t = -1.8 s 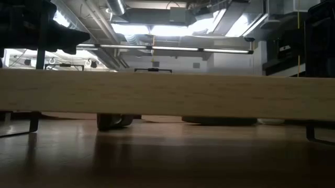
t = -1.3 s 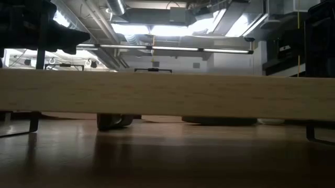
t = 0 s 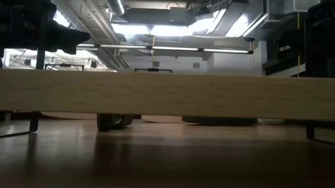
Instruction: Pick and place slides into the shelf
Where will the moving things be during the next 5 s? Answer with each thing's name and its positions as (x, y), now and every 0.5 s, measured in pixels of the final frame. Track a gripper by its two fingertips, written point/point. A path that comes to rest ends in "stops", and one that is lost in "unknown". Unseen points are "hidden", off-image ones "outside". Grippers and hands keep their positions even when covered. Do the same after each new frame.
left gripper: (90, 36)/(88, 38) (90, 36)/(88, 38) (90, 36)/(88, 38) (90, 35)/(88, 38) (90, 35)/(88, 37) (90, 33)/(88, 36) (90, 34)/(88, 37) (91, 36)/(89, 38) (93, 34)/(91, 38) (106, 31)/(104, 34) (128, 25)/(125, 27)
right gripper: (273, 41)/(275, 43) (273, 40)/(275, 42) (273, 40)/(275, 42) (272, 41)/(274, 43) (273, 42)/(275, 44) (273, 40)/(275, 42) (272, 37)/(274, 39) (272, 34)/(274, 36) (274, 31)/(276, 33) (270, 32)/(272, 35) (270, 32)/(272, 35)

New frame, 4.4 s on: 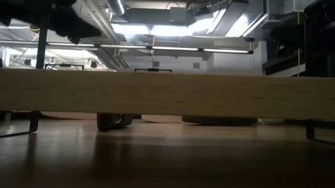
left gripper: (101, 32)/(99, 35) (125, 26)/(122, 29) (132, 22)/(130, 25) (137, 19)/(134, 21) (142, 23)/(139, 25) (147, 27)/(144, 29) (148, 29)/(145, 30) (143, 31)/(140, 33) (144, 31)/(141, 33) (148, 33)/(144, 34) (149, 42)/(144, 43)

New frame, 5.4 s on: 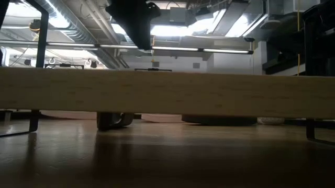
black slide sandal: (115, 105) (115, 105) (115, 105) (114, 105) (112, 105) (106, 105) (95, 107) (85, 109) stops
left gripper: (150, 49)/(143, 49) (131, 84)/(126, 81) (126, 90)/(120, 87) (120, 95)/(115, 92) (117, 97)/(114, 94) (110, 105)/(112, 100) (103, 106)/(109, 101) (97, 105)/(106, 100) (91, 100)/(103, 97) (83, 109)/(98, 105) (79, 115)/(96, 110)

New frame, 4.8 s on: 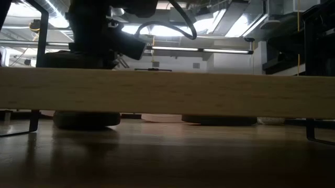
left gripper: (79, 115)/(96, 110) (79, 115)/(96, 110) (81, 114)/(93, 110) (80, 114)/(91, 110) (82, 113)/(91, 110) (84, 113)/(91, 110) stops

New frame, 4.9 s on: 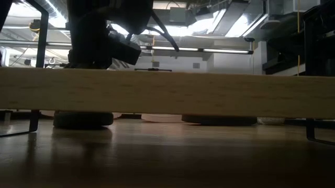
black slide sandal: (84, 108) (84, 108) (81, 108) (79, 104) (88, 94) (101, 86) (104, 78) (100, 77) (109, 54) (104, 41) (115, 35)
left gripper: (84, 111)/(90, 110) (84, 111)/(90, 110) (83, 112)/(88, 110) (83, 106)/(88, 104) (94, 85)/(98, 84) (106, 65)/(110, 65) (108, 57)/(112, 56) (105, 52)/(109, 52) (109, 38)/(113, 38) (105, 28)/(109, 28) (115, 23)/(119, 23)

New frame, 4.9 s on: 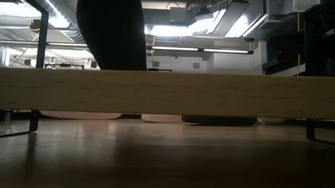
black slide sandal: (113, 36) (121, 32) (114, 28) (120, 28) (107, 29) (87, 31) (73, 34) stops
left gripper: (114, 23)/(117, 23) (121, 19)/(125, 19) (114, 15)/(118, 15) (120, 12)/(124, 12) (109, 13)/(113, 13) (95, 16)/(99, 16) (87, 26)/(93, 26) (86, 26)/(94, 26) (80, 24)/(99, 25) (75, 20)/(99, 22) (73, 14)/(97, 17)

